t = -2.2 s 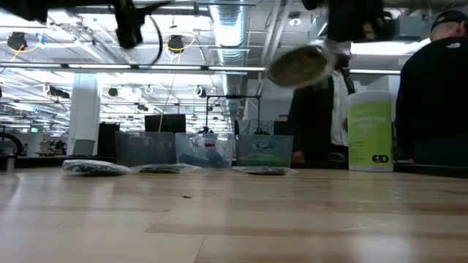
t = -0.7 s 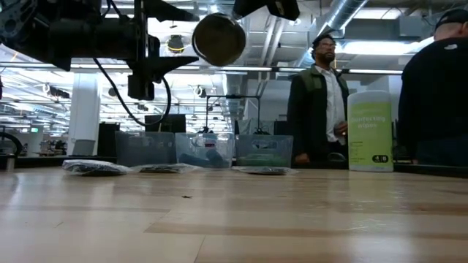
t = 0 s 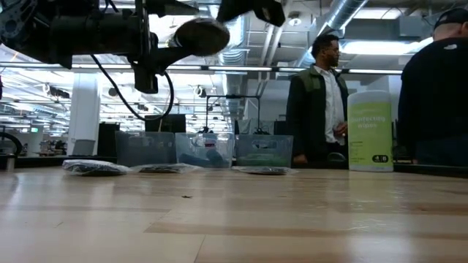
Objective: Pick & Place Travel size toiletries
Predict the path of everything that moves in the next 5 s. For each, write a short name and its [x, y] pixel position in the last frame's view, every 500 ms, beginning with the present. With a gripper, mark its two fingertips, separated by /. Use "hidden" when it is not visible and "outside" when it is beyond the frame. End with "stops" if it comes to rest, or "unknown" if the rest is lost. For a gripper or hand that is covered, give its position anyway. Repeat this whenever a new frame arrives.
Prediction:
bagged round hairbrush: [201, 37] [192, 28] [184, 30] [161, 76] [155, 122] [148, 153] [147, 159] stops
robot's left gripper: [201, 48]/[199, 14] [200, 33]/[199, 24] [196, 18]/[196, 15] [165, 75]/[166, 73] [154, 117]/[157, 116] [149, 110]/[165, 107] [150, 73]/[162, 66] [161, 59]/[169, 47] [163, 56]/[170, 41] [163, 55]/[168, 37] [130, 116]/[131, 107]
robot's right gripper: [217, 17]/[217, 17] [211, 20]/[211, 20] outside outside outside outside outside outside outside outside outside

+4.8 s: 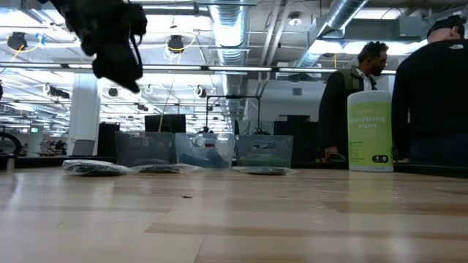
bagged round hairbrush: [96, 168] [96, 168] [96, 168] [96, 168] [96, 168] [96, 168] [94, 168] [93, 167] [118, 136] [161, 86] [159, 115]
robot's left gripper: [140, 91]/[143, 78] [111, 143]/[113, 141] [93, 144]/[102, 142] [87, 137]/[98, 134] [88, 137]/[99, 133] [71, 151]/[86, 149] [65, 171]/[86, 166] [72, 173]/[78, 171] [83, 157]/[83, 157] [143, 88]/[143, 88] [145, 106]/[146, 106]

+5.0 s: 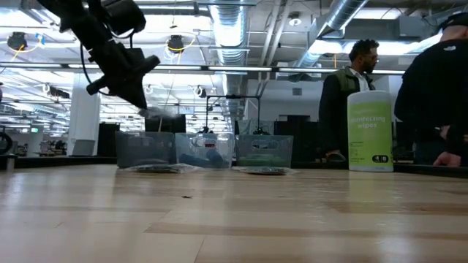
bagged round hairbrush: [159, 115] [143, 156] stops
bagged round hairbrush: [265, 170] [265, 170] [265, 170] [265, 170] [261, 170] [253, 150] [236, 100] [232, 69] [231, 64] [230, 63] [217, 66]
robot's left gripper: [145, 106]/[146, 106] [147, 98]/[162, 90] [152, 35]/[160, 18] [153, 30]/[160, 11] [155, 29]/[161, 10] [155, 28]/[161, 10] [157, 27]/[163, 5] [190, 62]/[197, 30] [211, 76]/[219, 41] [215, 72]/[220, 52] [216, 59]/[217, 57]
robot's right gripper: outside outside [275, 100]/[293, 108] [275, 140]/[294, 146] [267, 176]/[287, 178] [276, 177]/[277, 177] [256, 114]/[256, 114] [248, 70]/[248, 70] [248, 68]/[248, 68] [248, 68]/[248, 68] [240, 57]/[242, 60]

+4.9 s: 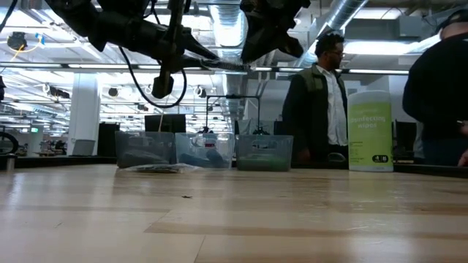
bagged round hairbrush: [224, 66] [192, 66] [154, 108] [150, 150] stops
bagged round hairbrush: [162, 169] [162, 169] [162, 169] [162, 169] [162, 169] [162, 169] [162, 168] [162, 122] [163, 66] [160, 108] [161, 135]
robot's left gripper: [217, 63]/[218, 60] [185, 60]/[186, 59] [153, 92]/[161, 91] [171, 89]/[183, 77] [178, 127]/[177, 131] [173, 168]/[172, 175] [172, 168]/[172, 169] [185, 96]/[185, 96] [168, 48]/[168, 48] [169, 104]/[169, 104] [169, 109]/[173, 108]
robot's right gripper: [239, 61]/[240, 62] outside/[265, 13] outside/[272, 8] outside outside outside outside outside outside [368, 21]/[368, 21] [360, 62]/[360, 62]

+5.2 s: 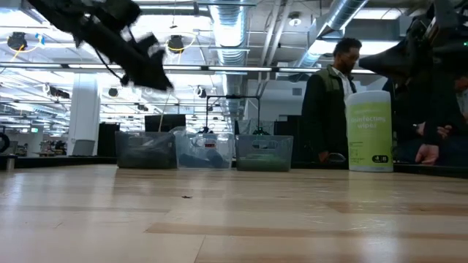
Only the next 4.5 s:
robot's left gripper: [168, 91]/[174, 89] outside [114, 17]/[114, 16] [86, 24]/[86, 24] [89, 32]/[88, 32] [90, 45]/[90, 44] [91, 47]/[90, 46] [91, 45]/[90, 45] stops

